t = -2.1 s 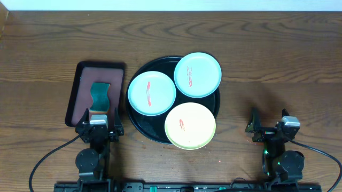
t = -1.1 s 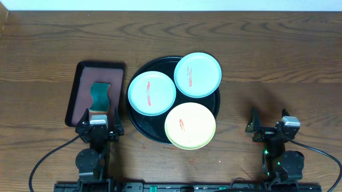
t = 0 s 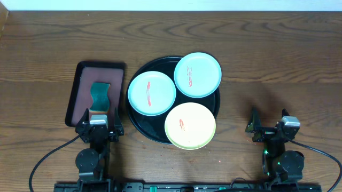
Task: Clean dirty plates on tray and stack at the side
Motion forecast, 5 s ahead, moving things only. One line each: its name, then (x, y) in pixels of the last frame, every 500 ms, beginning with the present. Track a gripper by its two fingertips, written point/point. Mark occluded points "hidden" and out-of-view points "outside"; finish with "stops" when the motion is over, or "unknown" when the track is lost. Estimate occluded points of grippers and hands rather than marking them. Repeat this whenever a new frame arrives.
robot's left gripper: (89, 110)/(115, 109) (89, 110)/(115, 109) (89, 110)/(115, 109) (89, 110)/(115, 109) (87, 101)/(114, 100) (86, 80)/(113, 80) (91, 74)/(117, 72) (97, 73)/(121, 71) (77, 79)/(104, 72) (68, 83)/(95, 74) (69, 85)/(95, 75)
robot's right gripper: (254, 107)/(282, 110) (255, 107)/(284, 110) (256, 107)/(285, 110) (254, 108)/(284, 109) (257, 104)/(288, 105) (262, 72)/(296, 74) (254, 56)/(286, 55) (239, 47)/(264, 45) (191, 64)/(208, 65) (174, 86)/(182, 86) (171, 93)/(176, 93)

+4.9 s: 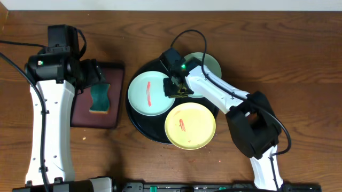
green sponge: (99, 98) (99, 98) (99, 98) (99, 98) (99, 98) (100, 98) (101, 85) (128, 85) (143, 94) (153, 93) (146, 97)
light blue plate: (198, 75) (197, 75) (194, 72) stops
robot's left gripper: (69, 85)/(95, 75) (69, 85)/(95, 75) (78, 91)/(102, 84) (89, 99)/(105, 96) (96, 100)/(105, 98) (100, 100)/(101, 100) (100, 85)/(101, 84) (128, 85)/(130, 85) (142, 95)/(143, 95) (155, 93)/(156, 93) (143, 100)/(144, 99)

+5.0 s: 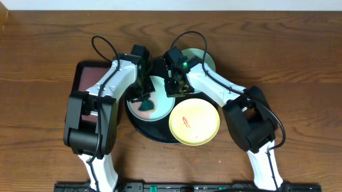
green sponge: (146, 97) (151, 96) (150, 95) (154, 96) (144, 95) (138, 91) (134, 88) (123, 86) (99, 88) stops
light blue plate: (151, 98) (151, 97) (151, 96) (151, 96) (151, 96) (151, 96) (151, 96) (150, 96) (147, 98) (157, 91) (159, 79)
light blue plate: (192, 71) (194, 72) (194, 73) (194, 73) (194, 73) (194, 73) (194, 73) (191, 71) (182, 67) stops
yellow plate: (194, 122) (193, 123) (192, 124) (191, 124) (191, 124) (192, 124) (192, 123) (194, 121) (198, 116) stops
robot's left gripper: (143, 100)/(144, 99) (152, 98)/(153, 98) (145, 97)/(147, 96) (155, 97)/(156, 97) (135, 96)/(136, 96) (151, 97)/(152, 97) (136, 90)/(138, 90) (113, 85)/(114, 84) (94, 87)/(96, 87) stops
robot's right gripper: (173, 94)/(173, 94) (173, 94)/(173, 94) (173, 94)/(173, 94) (173, 94)/(173, 94) (173, 94)/(173, 94) (173, 94)/(173, 94) (173, 94)/(173, 94) (169, 94)/(169, 94) (168, 87)/(168, 87) (182, 72)/(182, 72) (176, 73)/(176, 73)

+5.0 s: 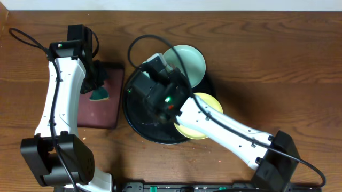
light blue plate: (159, 79) (158, 75) (163, 78) (198, 76) (244, 72) (247, 85) (244, 90) stops
yellow plate: (198, 116) (198, 116) (198, 116) (198, 116) (198, 116) (198, 116) (198, 116) (197, 116) (196, 116) (188, 115) (162, 111)
robot's right gripper: (176, 73)/(176, 73) (177, 67)/(177, 67) (177, 71)/(177, 71) (238, 46)/(238, 46) (281, 71)/(281, 71) (270, 91)/(270, 91) (262, 90)/(267, 92) (229, 100)/(234, 100) (217, 111)/(218, 111) (211, 102)/(211, 102) (182, 106)/(182, 106)

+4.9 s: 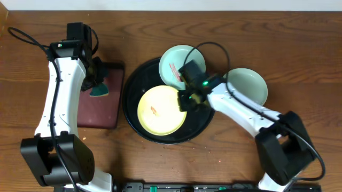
green sponge: (99, 82) (103, 83) (115, 82) (128, 84) (146, 98) (154, 108) (154, 112) (154, 112) (154, 108) (159, 111) (156, 109)
robot's left gripper: (94, 81)/(95, 81) (97, 83)/(99, 82) (112, 81)/(114, 80) (125, 84)/(126, 83) (148, 100)/(149, 100) (149, 111)/(151, 111) (158, 112)/(159, 112) (146, 111)/(147, 111) (158, 108)/(159, 108) (153, 114)/(154, 113) (156, 106)/(157, 105)
robot's right gripper: (184, 104)/(184, 104) (176, 106)/(183, 104) (176, 102)/(181, 101) (181, 102)/(181, 102) stops

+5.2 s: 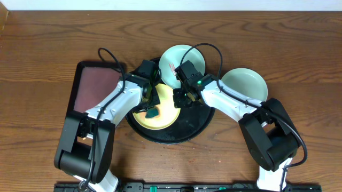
green sponge: (152, 105) (143, 101) (123, 90) (109, 88) stops
yellow plate: (156, 107) (156, 107) (156, 107) (156, 108) (160, 101) (167, 88) (172, 81) (178, 84) (220, 80) (245, 80) (243, 88)
robot's left gripper: (146, 106)/(148, 105) (139, 111)/(140, 110) (120, 83)/(121, 83) (102, 88)/(103, 87) stops
robot's right gripper: (179, 102)/(179, 102) (179, 102)/(179, 102) (179, 102)/(180, 102) (176, 100)/(176, 100) (190, 85)/(190, 85) (193, 80)/(193, 80) (196, 76)/(196, 76) (192, 83)/(192, 83) (249, 76)/(249, 76) (273, 93)/(273, 93) (261, 83)/(266, 85)

